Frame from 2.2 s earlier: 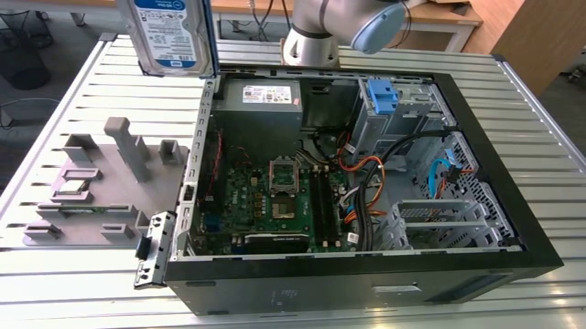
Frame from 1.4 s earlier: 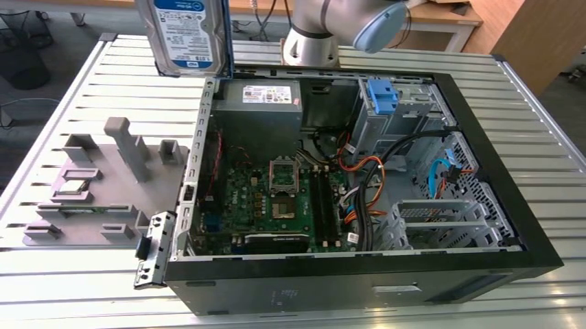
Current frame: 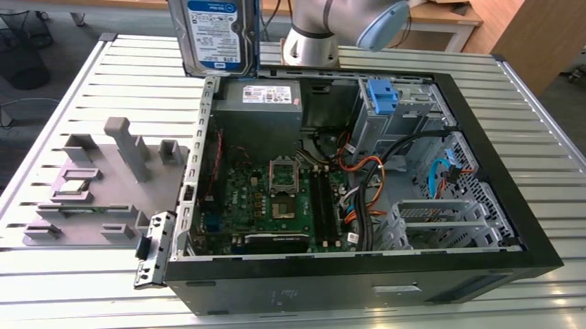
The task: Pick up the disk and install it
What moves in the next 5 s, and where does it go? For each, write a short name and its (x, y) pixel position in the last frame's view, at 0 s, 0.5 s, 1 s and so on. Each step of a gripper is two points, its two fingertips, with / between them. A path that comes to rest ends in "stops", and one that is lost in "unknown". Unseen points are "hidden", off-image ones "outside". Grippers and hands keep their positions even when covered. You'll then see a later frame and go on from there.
hard drive in blue caddy: (215, 28) (226, 29) (238, 30) (249, 30) (261, 31) (274, 32) (285, 32) (296, 33) (300, 33) stops
gripper: outside/(211, 2) outside/(222, 3) outside/(234, 3) outside/(247, 4) outside/(260, 4) outside/(274, 4) outside/(287, 5) outside/(299, 5) outside/(305, 6) stops

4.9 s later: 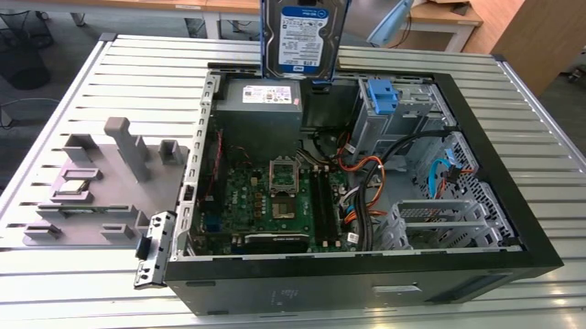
hard drive in blue caddy: (303, 34) (303, 34) (304, 36) (305, 37) (305, 38) (305, 39) (306, 40) (306, 41) (306, 43) stops
gripper: outside/(305, 6) outside/(306, 7) outside/(307, 9) outside/(309, 10) outside/(309, 10) outside/(309, 11) (309, 0)/(310, 12) (309, 2)/(310, 13) (309, 3)/(310, 15) stops

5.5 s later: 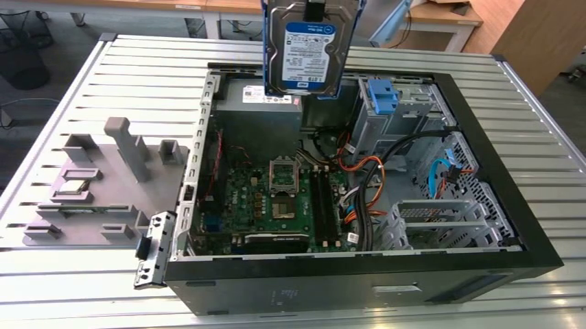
hard drive in blue caddy: (308, 49) (308, 52) (309, 56) (309, 60) (310, 65) (311, 69) (311, 74) (312, 80) (314, 86) (315, 91) (317, 97)
gripper: (311, 10)/(312, 22) (311, 13)/(312, 25) (312, 16)/(313, 29) (313, 21)/(314, 34) (314, 25)/(315, 39) (315, 30)/(316, 44) (316, 35)/(317, 49) (317, 40)/(318, 55) (318, 46)/(320, 62) (319, 52)/(321, 68) (320, 56)/(322, 73)

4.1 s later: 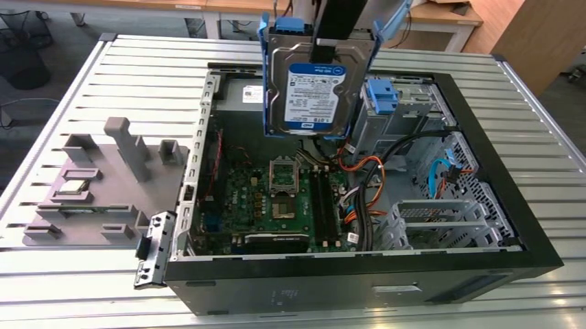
hard drive in blue caddy: (314, 87) (315, 93) (318, 97) (322, 101) (328, 104) (337, 107) (345, 109) (353, 112) (363, 114) (372, 117) (382, 120)
gripper: (318, 47)/(320, 63) (319, 53)/(321, 69) (320, 57)/(322, 74) (324, 60)/(326, 77) (333, 63)/(335, 80) (342, 65)/(345, 83) (352, 68)/(355, 86) (360, 71)/(363, 89) (369, 74)/(373, 92) (380, 76)/(385, 94) (392, 79)/(397, 97)

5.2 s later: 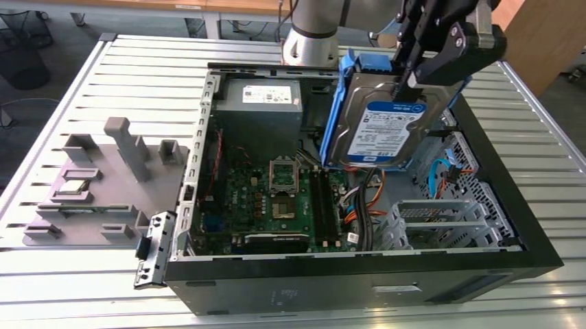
hard drive in blue caddy: (386, 122) (393, 126) (398, 133) (403, 140) (408, 148) (413, 154) (420, 158) (428, 160) (438, 162) (451, 163) (463, 164)
gripper: (396, 80)/(402, 99) (403, 85)/(409, 104) (409, 91)/(415, 111) (414, 98)/(421, 119) (420, 106)/(427, 127) (427, 113)/(434, 135) (434, 117)/(442, 139) (444, 120)/(452, 143) (456, 121)/(465, 144) (471, 122)/(481, 145) (486, 123)/(496, 146)

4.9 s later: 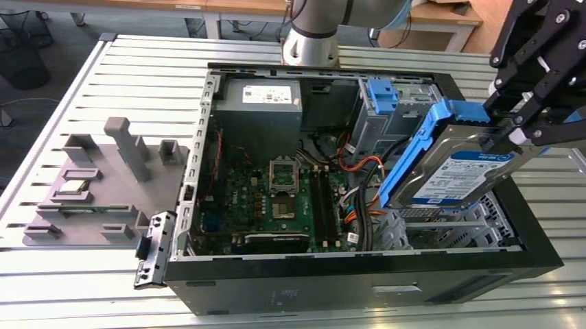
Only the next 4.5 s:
hard drive in blue caddy: (461, 164) (467, 164) (472, 165) (477, 166) (482, 167) (483, 169) (485, 171) (484, 174) (483, 177) (481, 178)
gripper: (483, 123)/(493, 146) (496, 123)/(507, 146) (499, 124)/(510, 147) (502, 125)/(514, 148) (508, 126)/(521, 149) (508, 128)/(521, 150) (511, 130)/(525, 152) (511, 134)/(524, 156) (508, 137)/(521, 160) (507, 139)/(520, 161)

